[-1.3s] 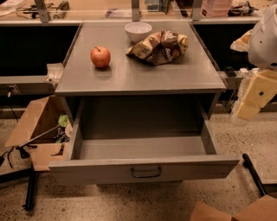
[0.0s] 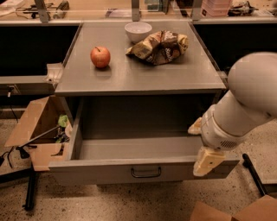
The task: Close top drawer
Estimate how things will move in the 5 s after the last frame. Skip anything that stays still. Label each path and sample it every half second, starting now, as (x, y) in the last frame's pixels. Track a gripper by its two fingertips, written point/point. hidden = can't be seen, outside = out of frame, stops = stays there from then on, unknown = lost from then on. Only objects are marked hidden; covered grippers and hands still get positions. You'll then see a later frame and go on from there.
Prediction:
gray top drawer: (143, 140) (143, 140) (143, 140) (143, 139) (143, 138) (143, 138) (143, 137) (142, 126) (142, 122) (142, 122) (142, 118)
robot gripper with yellow fingers: (189, 131)/(197, 174) (188, 151)/(192, 174) (187, 171)/(188, 174) (186, 172)/(187, 176) (185, 174)/(187, 178) (185, 173)/(186, 180) (186, 169)/(186, 188) (189, 155)/(190, 200) (183, 155)/(185, 189) (177, 149)/(178, 160) (174, 145)/(175, 148)

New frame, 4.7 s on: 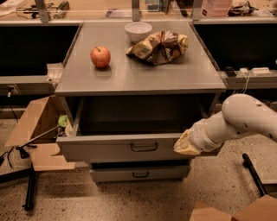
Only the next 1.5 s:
gray top drawer: (142, 122) (142, 118) (142, 115) (142, 115)
robot gripper with yellow fingers: (174, 147)/(176, 150) (174, 143)/(175, 146) (175, 139)/(176, 142) (175, 139)/(176, 142)

